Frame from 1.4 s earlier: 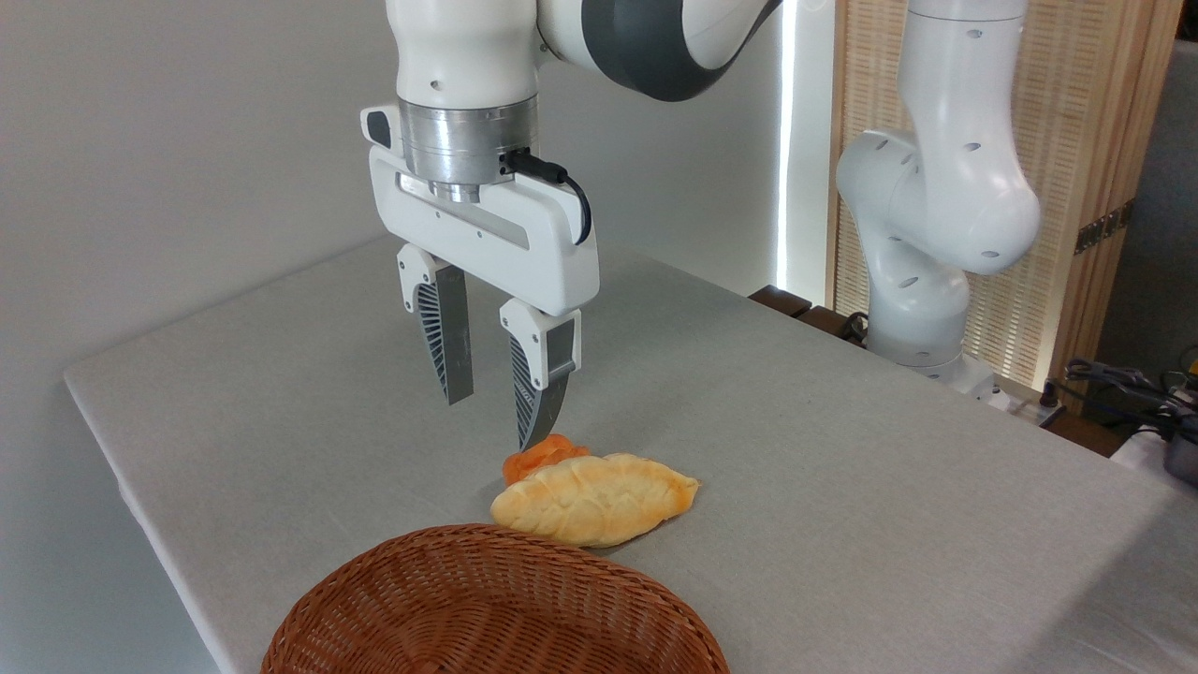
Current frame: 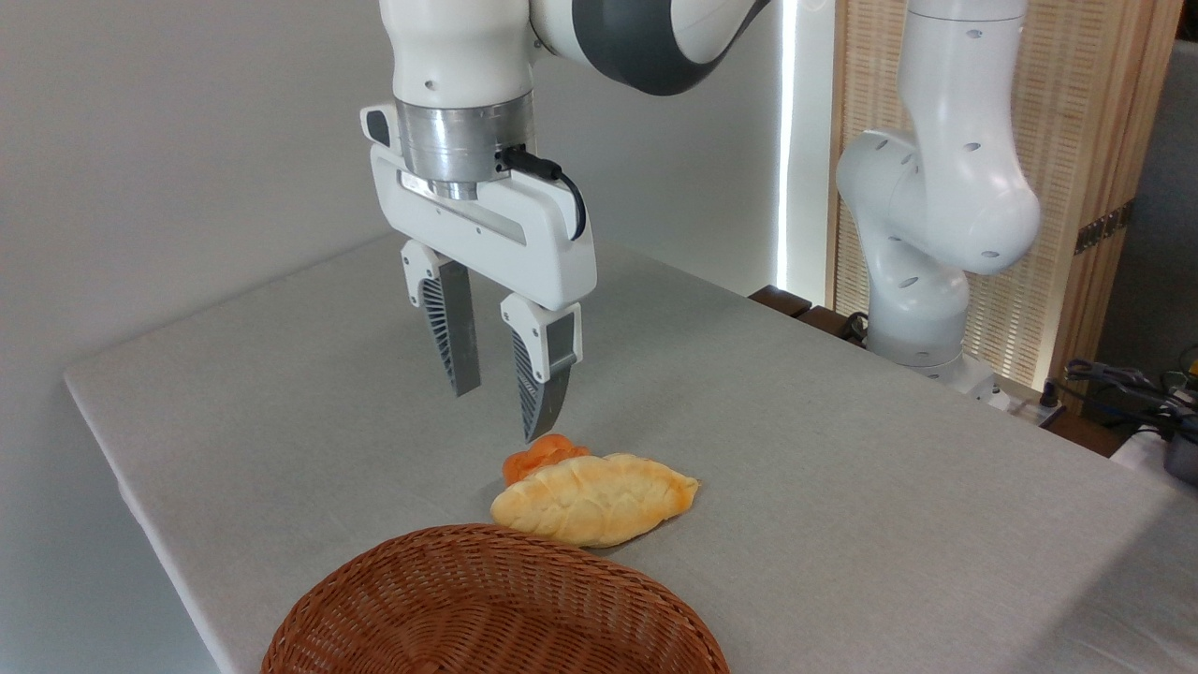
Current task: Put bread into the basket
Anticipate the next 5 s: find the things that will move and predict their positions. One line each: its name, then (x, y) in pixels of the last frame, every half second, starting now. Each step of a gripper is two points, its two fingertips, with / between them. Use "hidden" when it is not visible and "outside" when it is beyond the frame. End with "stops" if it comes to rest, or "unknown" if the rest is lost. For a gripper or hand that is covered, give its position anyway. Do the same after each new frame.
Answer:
long pale bread loaf: (593, 500) (593, 500) (593, 500) (592, 502) (592, 502) (592, 503) (575, 468) (552, 414) (487, 466) (483, 592) (487, 594)
robot gripper: (468, 393)/(535, 438) (528, 403)/(586, 448) (578, 442)/(631, 498) (580, 483)/(633, 539) (578, 483)/(629, 541) (588, 495)/(614, 528) (577, 461)/(593, 481) (556, 408)/(573, 429) (492, 466)/(513, 487) (479, 504)/(520, 552) (459, 479)/(504, 534)

